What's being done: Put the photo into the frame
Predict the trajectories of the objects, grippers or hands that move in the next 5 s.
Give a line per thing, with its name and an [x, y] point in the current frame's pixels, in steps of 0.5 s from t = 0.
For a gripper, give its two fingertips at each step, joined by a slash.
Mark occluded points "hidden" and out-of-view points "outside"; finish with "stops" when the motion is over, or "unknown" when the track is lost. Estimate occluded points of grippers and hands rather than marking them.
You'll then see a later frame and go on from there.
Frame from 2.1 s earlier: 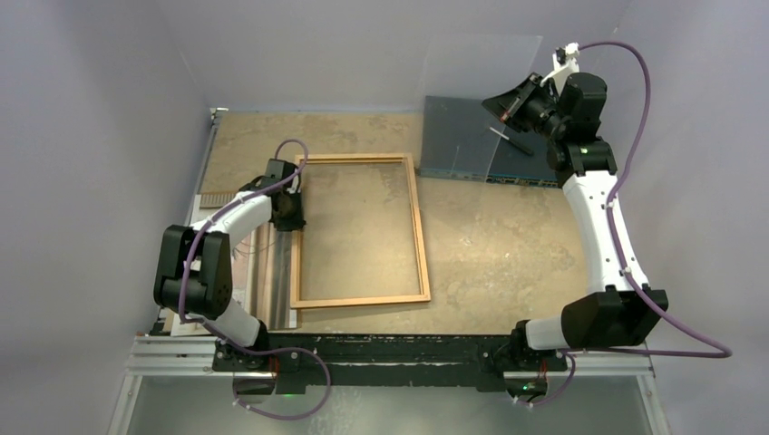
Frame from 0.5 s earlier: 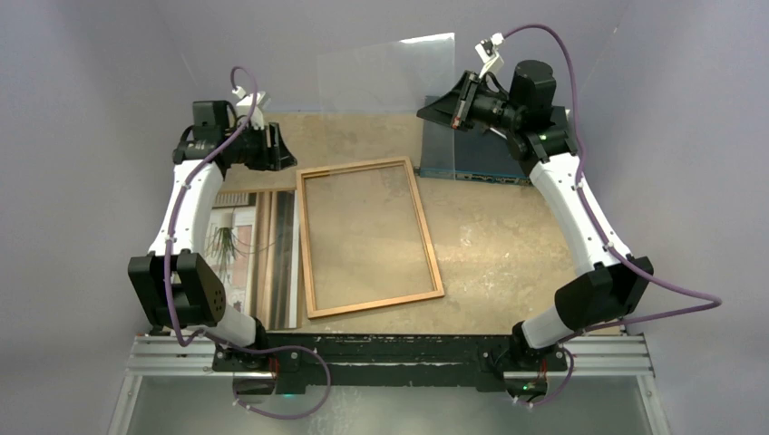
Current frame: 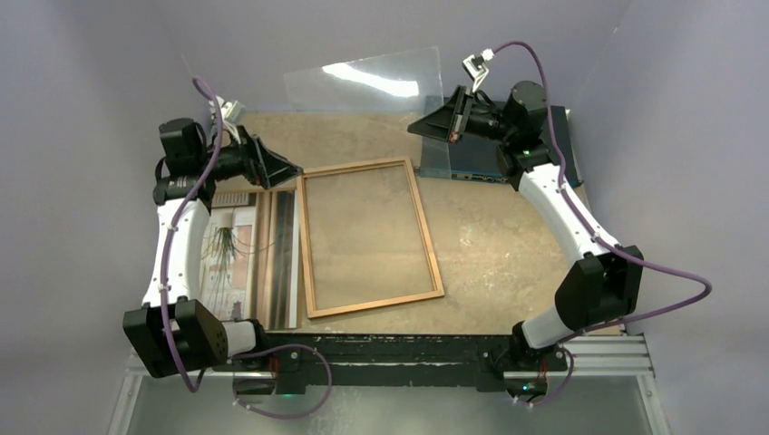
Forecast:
clear plastic sheet: [370, 124] [365, 120] [363, 126] [360, 129] [362, 139] [361, 152] [356, 167] [350, 180] [344, 194] [341, 200] [339, 188]
robot's left gripper: [288, 158]/[302, 167] [302, 173]/[311, 179] [310, 179]/[313, 187] [310, 187]/[310, 188] [309, 187]/[309, 191] [308, 187]/[307, 193] [306, 182]/[306, 182] [293, 181]/[293, 181] [292, 193]/[292, 193] stops
robot's right gripper: [409, 127]/[409, 127] [409, 123]/[409, 123] [407, 127]/[407, 127] [406, 131]/[406, 131] [405, 141]/[405, 141] [402, 144]/[402, 144] [396, 151]/[396, 151] [397, 160]/[398, 162] [395, 177]/[397, 179] [391, 169]/[392, 170] [388, 158]/[388, 159]

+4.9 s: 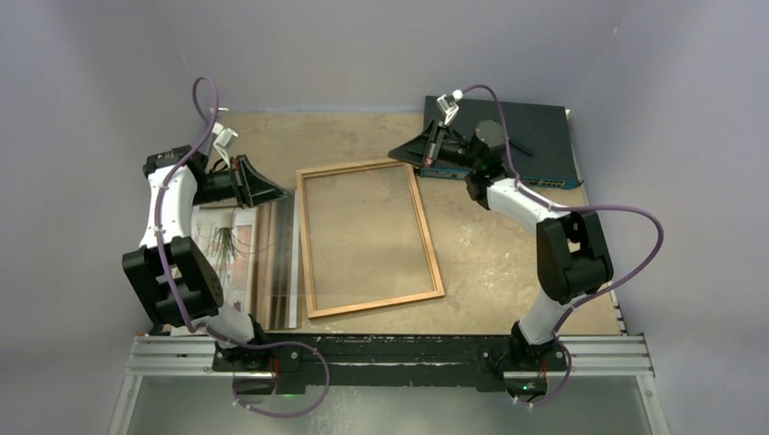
clear plastic sheet: [339, 187] [336, 196] [336, 196] [336, 200] [338, 211] [338, 217] [334, 205] [340, 222] [350, 237] [355, 240] [357, 242]
robot's left gripper: [289, 190]/[289, 191] [292, 202]/[292, 203] [291, 199]/[291, 200] [292, 208]/[292, 208] [292, 208]/[292, 208] [293, 209]/[293, 210] [279, 204]/[288, 213] [249, 200]/[274, 202] [278, 224]/[292, 227] [286, 228]/[297, 229] [293, 232]/[297, 232]
robot's right gripper: [388, 153]/[389, 154] [386, 164]/[387, 165] [382, 150]/[383, 151] [384, 168]/[384, 169] [388, 194]/[389, 197] [386, 216]/[386, 219] [381, 181]/[381, 181] [388, 204]/[388, 204] [391, 205]/[391, 205] [396, 204]/[396, 204] [397, 207]/[397, 207]

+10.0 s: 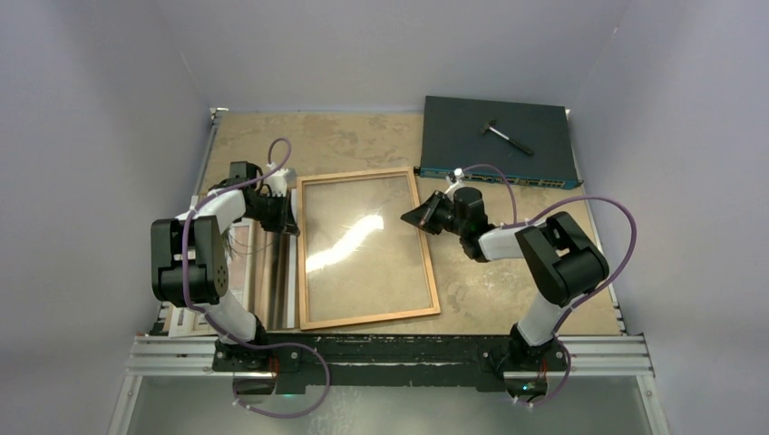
robot's left gripper: [299, 232]/[300, 232] [299, 232]/[300, 232] [299, 232]/[300, 232] [299, 232]/[300, 232] [299, 231]/[300, 231] [299, 231]/[300, 231] [297, 222]/[299, 222] [210, 175]/[228, 177] [162, 209]/[180, 212] [169, 233]/[190, 236] [179, 244]/[207, 245]
robot's right gripper: [402, 217]/[402, 217] [399, 220]/[403, 222] [394, 220]/[410, 226] [391, 215]/[417, 221] [395, 214]/[423, 218] [394, 212]/[420, 216] [405, 228]/[432, 231] [314, 202]/[343, 199] [271, 261]/[297, 247] stops

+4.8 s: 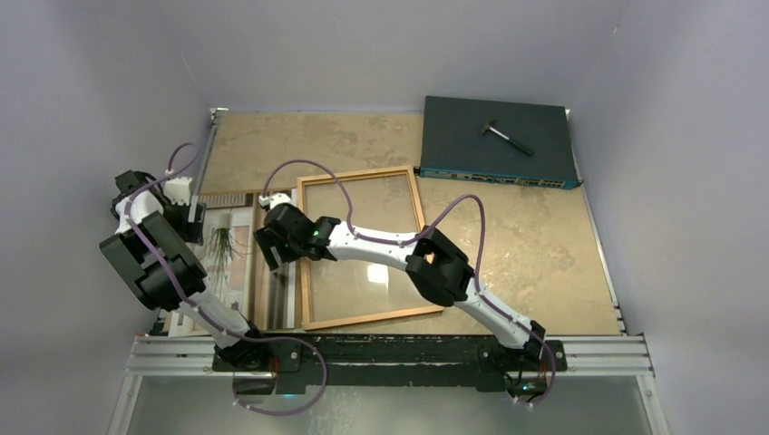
plant photo with white back: [240, 260] [240, 260] [240, 259] [239, 258] [237, 258] [239, 252] [243, 240] stops
robot's left gripper: [172, 240]/[201, 242] [187, 243]/[210, 242] [188, 238]/[206, 237] [189, 234]/[202, 234] [191, 234]/[193, 234] [188, 229]/[189, 229] [189, 213]/[190, 213] [204, 202]/[205, 202] [209, 207]/[210, 208] [218, 210]/[219, 211] [220, 211]/[220, 212]
robot's right gripper: [270, 259]/[296, 245] [272, 262]/[297, 249] [272, 261]/[297, 250] [272, 260]/[297, 249] [272, 260]/[295, 250] [272, 249]/[292, 236] [278, 192]/[291, 173] [278, 191]/[285, 165] [284, 185]/[287, 159] [267, 192]/[269, 164] [265, 180]/[269, 153]

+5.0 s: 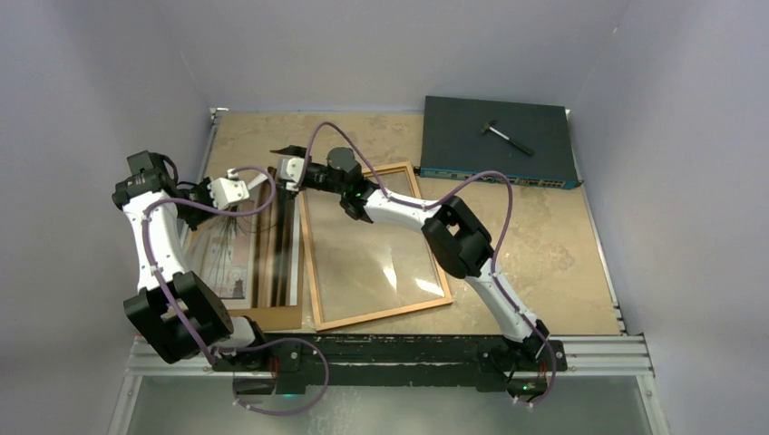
plant photo with white back: [245, 238] [245, 238] [244, 238] [244, 239] [243, 240] [282, 206] [323, 171] [372, 132] [342, 213] [343, 247] [364, 248]
robot's left gripper: [220, 211]/[220, 212] [220, 210]/[221, 211] [222, 208]/[222, 210] [224, 206]/[224, 207] [198, 160]/[221, 190] [149, 102]/[195, 119] [162, 119]/[205, 130] [169, 124]/[211, 134] [172, 128]/[214, 138] stops
robot's right gripper: [265, 181]/[269, 153] [258, 188]/[258, 167] [259, 184]/[259, 168] [265, 185]/[265, 184] [266, 174]/[266, 174] [276, 144]/[276, 144] [345, 131]/[345, 131] [387, 103]/[387, 103] [324, 244]/[324, 244] [316, 316]/[316, 316] [333, 303]/[333, 303]

